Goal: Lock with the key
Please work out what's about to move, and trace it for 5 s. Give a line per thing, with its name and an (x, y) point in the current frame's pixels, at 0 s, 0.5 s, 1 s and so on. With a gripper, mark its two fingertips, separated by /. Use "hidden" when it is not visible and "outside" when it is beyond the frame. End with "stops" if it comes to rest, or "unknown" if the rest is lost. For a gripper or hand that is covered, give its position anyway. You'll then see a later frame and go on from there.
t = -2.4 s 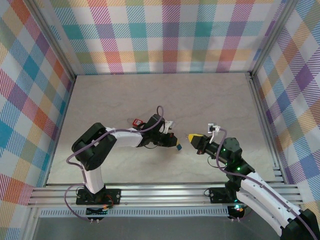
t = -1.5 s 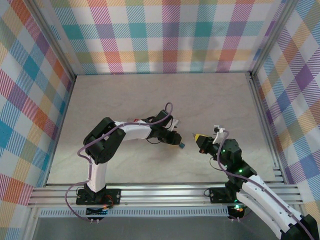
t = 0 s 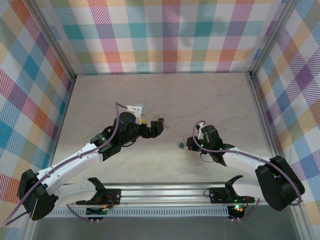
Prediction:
robot's left gripper: (146, 121)/(162, 123) (145, 122)/(161, 123) (146, 122)/(161, 123) (146, 122)/(161, 124) (144, 122)/(160, 123) (140, 122)/(156, 123) (129, 123)/(146, 123) (103, 117)/(124, 117) (99, 123)/(121, 124) stops
robot's right gripper: (187, 141)/(187, 141) (188, 140)/(188, 140) (187, 141)/(187, 141) (187, 142)/(188, 142) (187, 143)/(191, 144) (182, 138)/(194, 140) (181, 127)/(195, 130) (166, 121)/(182, 123) (157, 118)/(171, 118) (156, 120)/(169, 119) (156, 124)/(168, 122)

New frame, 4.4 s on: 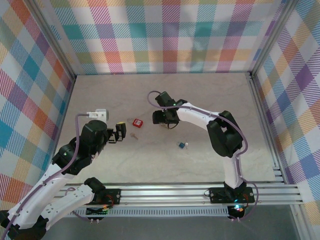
silver keys for black padlock: (164, 126) (164, 126) (164, 126) (164, 126) hidden hidden hidden hidden (166, 143) stops
robot's left gripper: (99, 123)/(121, 124) (99, 123)/(121, 123) (99, 123)/(120, 123) (99, 123)/(120, 123) (99, 123)/(120, 123) (99, 124)/(120, 123) (100, 123)/(121, 123) (105, 125)/(125, 125) (123, 140)/(139, 135) (131, 142)/(144, 135) (139, 141)/(150, 134)
robot's right gripper: (157, 120)/(169, 120) (156, 123)/(168, 121) (157, 123)/(167, 121) (158, 122)/(164, 120) (158, 122)/(163, 121) (158, 127)/(164, 125) (160, 132)/(165, 131) (162, 138)/(167, 137) (161, 139)/(166, 138) stops

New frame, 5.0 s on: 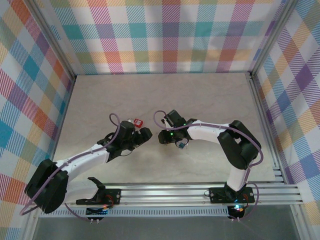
silver keys for black padlock: (166, 143) (166, 144) (165, 144) (163, 145) (163, 145) (162, 146) (162, 146) (162, 146) (160, 146) (157, 148) (157, 148)
robot's left gripper: (139, 141)/(150, 134) (147, 140)/(153, 134) (152, 139)/(155, 135) (154, 137)/(156, 134) (154, 137)/(156, 135) (154, 136)/(155, 134) (152, 134)/(153, 133) (153, 134)/(153, 134) (152, 133)/(153, 133) (151, 130)/(151, 130) (150, 130)/(150, 130)
robot's right gripper: (160, 140)/(165, 139) (160, 141)/(165, 140) (159, 141)/(164, 140) (158, 141)/(163, 141) (157, 142)/(162, 142) (157, 143)/(162, 142) (156, 144)/(161, 143) (156, 144)/(161, 143) (155, 144)/(161, 142) (154, 141)/(162, 139) (151, 143)/(158, 140)

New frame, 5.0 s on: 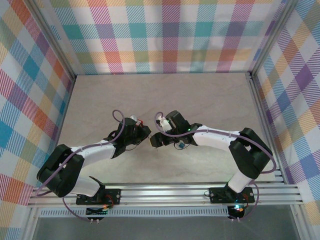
robot's right gripper: (151, 143)/(158, 140) (151, 144)/(156, 142) (151, 143)/(155, 142) (150, 142)/(153, 141) stops

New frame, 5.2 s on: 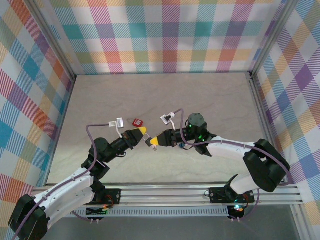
black padlock: (149, 141) (147, 139) (145, 137) (144, 135) (143, 133) (143, 133) (144, 132) (145, 130) (146, 128) (148, 132) (148, 133)
silver keys for black padlock: (154, 148) (154, 148) (152, 145) (150, 142) (149, 140) (150, 140) (150, 138) (151, 138) (152, 138) (154, 139) (154, 142)
robot's left gripper: (145, 128)/(145, 128) (144, 127)/(144, 127) (143, 126)/(143, 126) (141, 124)/(141, 124) (141, 122)/(141, 122) (142, 122)/(142, 122) (142, 122)/(142, 122) (144, 127)/(148, 127) (140, 129)/(146, 130) (138, 126)/(142, 124) (145, 126)/(146, 126)
robot's right gripper: (151, 142)/(151, 142) (150, 140)/(150, 140) (149, 138)/(149, 137) (146, 135)/(146, 135) (146, 133)/(146, 133) (147, 131)/(147, 131) (147, 132)/(147, 131) (148, 130)/(148, 130) (149, 130)/(149, 130) (150, 133)/(150, 133) (151, 134)/(151, 134)

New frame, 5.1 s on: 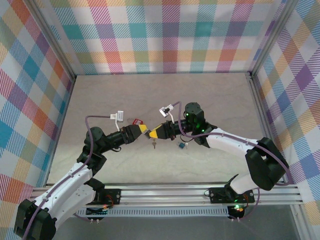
black padlock: (148, 133) (148, 134) (147, 135) (149, 133) (152, 130) (154, 128) (158, 126) (161, 125) stops
silver keys for black padlock: (154, 143) (154, 144) (154, 145) (156, 141) (158, 137) (160, 133) (164, 133) (168, 133) stops
robot's left gripper: (145, 127)/(146, 126) (146, 129)/(147, 129) (146, 129)/(146, 129) (144, 129)/(144, 129) (144, 124)/(144, 123) (153, 123)/(153, 123) (159, 120)/(159, 120) stops
robot's right gripper: (151, 134)/(151, 134) (151, 135)/(151, 135) (151, 136)/(151, 136) (154, 132)/(155, 128) (166, 133)/(170, 128) (170, 132)/(174, 129) (172, 131)/(174, 129) (169, 130)/(171, 129) (167, 128)/(168, 127) stops

